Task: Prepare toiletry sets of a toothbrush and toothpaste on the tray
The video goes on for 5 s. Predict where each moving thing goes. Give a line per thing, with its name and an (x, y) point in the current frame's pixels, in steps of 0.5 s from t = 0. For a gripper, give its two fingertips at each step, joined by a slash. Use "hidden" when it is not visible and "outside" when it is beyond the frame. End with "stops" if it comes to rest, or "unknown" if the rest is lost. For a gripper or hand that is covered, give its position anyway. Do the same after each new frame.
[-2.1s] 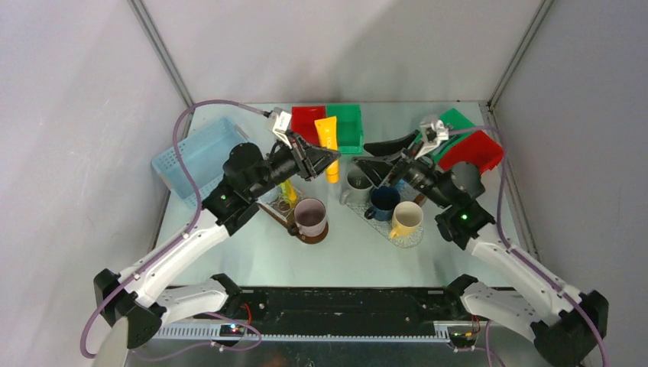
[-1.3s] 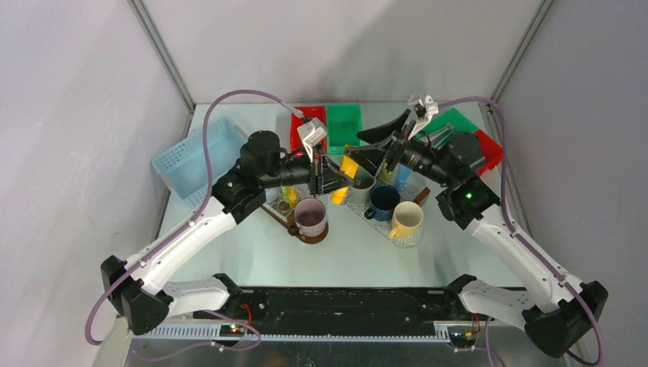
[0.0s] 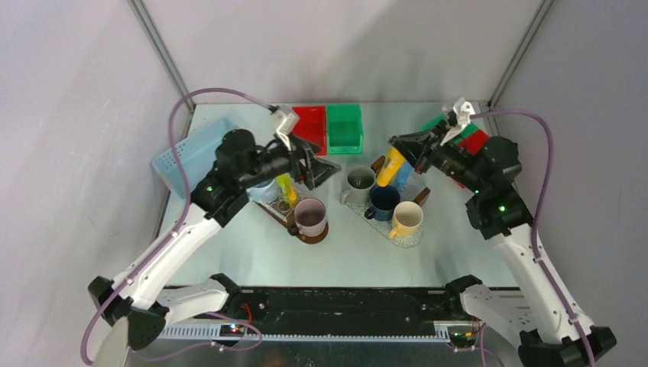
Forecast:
orange-yellow toothpaste tube: (391, 165) (420, 168) (420, 172) (419, 175) (418, 176) (416, 179) stops
robot's left gripper: (321, 148)/(340, 166) (230, 134)/(262, 134) (200, 156)/(232, 147) (183, 159)/(216, 146) stops
robot's right gripper: (391, 138)/(392, 138) (420, 143)/(421, 143) (422, 151)/(422, 150) (418, 153)/(418, 153) (418, 156)/(418, 156) (415, 160)/(415, 160) (412, 163)/(413, 162) (412, 162)/(415, 160) (423, 148)/(435, 143) (443, 128)/(454, 132) (437, 149)/(445, 154)

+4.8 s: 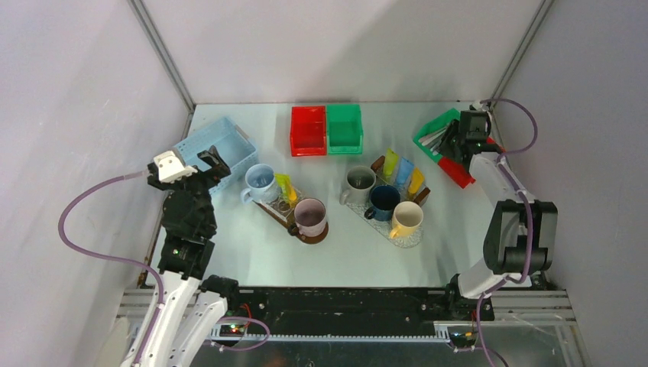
pale blue toothbrush: (440, 139) (440, 139) hidden hidden hidden hidden (440, 139) (440, 139) (440, 139) (441, 138) (436, 123)
robot's left gripper: (180, 160)/(212, 146) (179, 161)/(211, 146) (179, 161)/(211, 146) (179, 161)/(211, 146) (179, 160)/(211, 146) (179, 160)/(211, 146) (179, 160)/(211, 146) (179, 160)/(211, 146) (179, 160)/(210, 146) (177, 161)/(208, 146) (190, 150)/(222, 139)
robot's right gripper: (438, 146)/(447, 151) (436, 152)/(441, 155) (433, 148)/(438, 152) (432, 148)/(438, 153) (432, 150)/(439, 155) (433, 151)/(437, 154) (433, 153)/(437, 156) (435, 152)/(438, 154) (436, 152)/(438, 154) (441, 144)/(444, 146) (437, 135)/(439, 136)

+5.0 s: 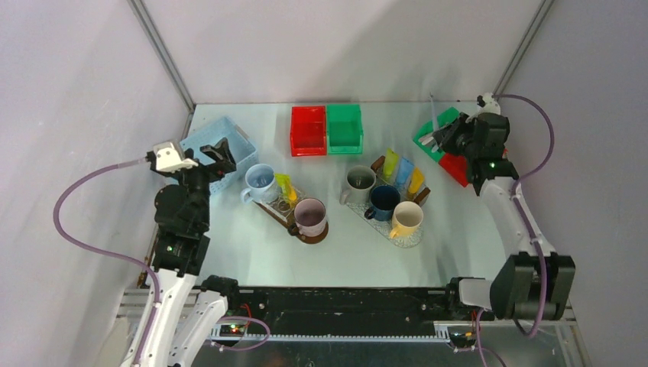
pale blue toothbrush: (435, 121) (378, 105) (328, 123) (303, 143) (302, 147) (302, 147) (291, 150) (254, 169) (244, 178) (245, 184) (247, 189)
robot's left gripper: (192, 147)/(224, 138) (238, 133)/(263, 131) (277, 130)/(294, 128) (285, 124)/(296, 119) (283, 130)/(293, 126) (288, 130)/(291, 128) (278, 134)/(278, 134) (233, 156)/(233, 156) (212, 181)/(212, 181) (223, 190)/(223, 190) (230, 184)/(230, 184)
robot's right gripper: (435, 133)/(437, 134) (391, 134)/(393, 133) (351, 153)/(353, 151) (331, 169)/(333, 167) (331, 171)/(332, 168) (332, 171)/(333, 168) (333, 172)/(338, 165) (377, 163)/(393, 148) (420, 174)/(449, 164) (442, 184)/(476, 183) (450, 187)/(485, 188)

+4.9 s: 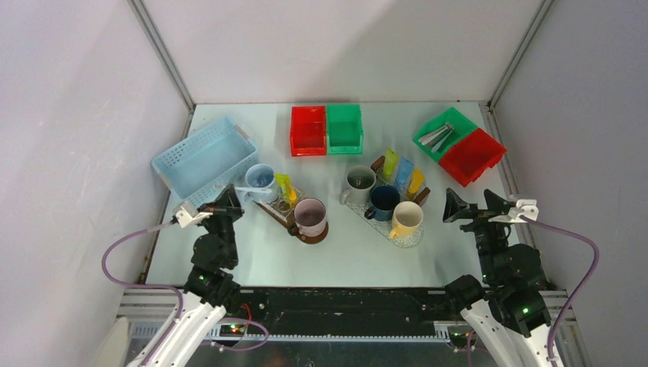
pale blue toothbrush: (246, 189) (251, 192) (255, 196) (258, 196) (261, 197) (265, 198) (268, 198) stops
robot's left gripper: (230, 184)/(230, 184) (233, 186)/(233, 186) (240, 190)/(240, 190) (244, 189)/(245, 189) (248, 191)/(248, 190) (250, 191)/(252, 190) (247, 191)/(253, 188) (230, 184)/(243, 176) (218, 175)/(239, 166) (236, 188)/(251, 179) (242, 189)/(253, 181)

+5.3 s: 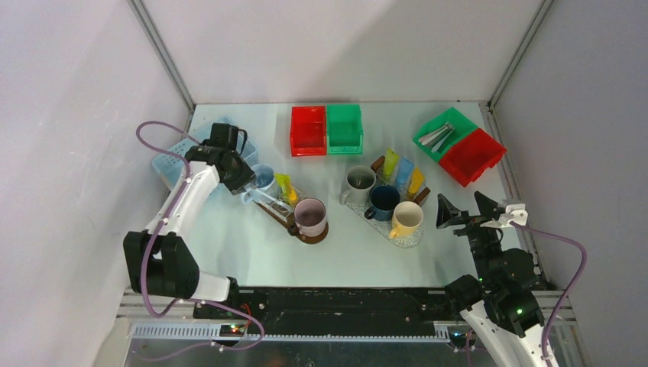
robot's left gripper: (245, 189)/(253, 183) (250, 187)/(253, 184) (247, 183)/(248, 182) (240, 185)/(241, 183) (234, 182)/(235, 181) (238, 180)/(239, 179) (241, 182)/(243, 179) (239, 186)/(246, 178) (222, 191)/(241, 172) (192, 176)/(223, 161) (187, 179)/(220, 168)
robot's right gripper: (440, 193)/(474, 191) (440, 193)/(474, 190) (440, 193)/(474, 190) (440, 193)/(474, 190) (440, 193)/(474, 190) (440, 193)/(474, 190) (440, 193)/(474, 190) (440, 193)/(474, 190) (440, 193)/(474, 190) (439, 157)/(473, 163) (440, 137)/(462, 151)

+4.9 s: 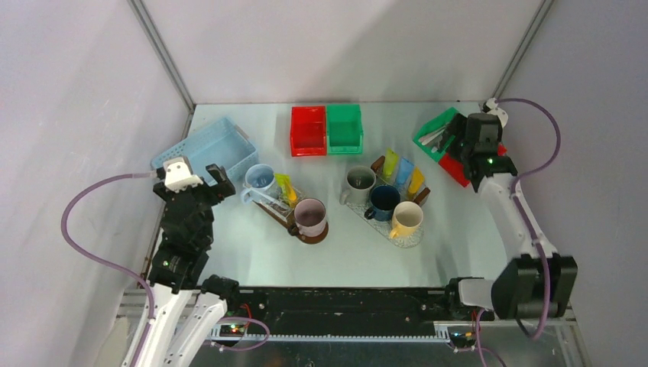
robot's right gripper: (441, 139)/(464, 152) (434, 142)/(448, 154) (433, 149)/(439, 156) (439, 152)/(439, 152) (445, 139)/(448, 142) (441, 145)/(447, 150) (440, 143)/(445, 147) (440, 146)/(444, 149) (440, 147)/(443, 150) (441, 148)/(444, 150) (446, 140)/(449, 142)

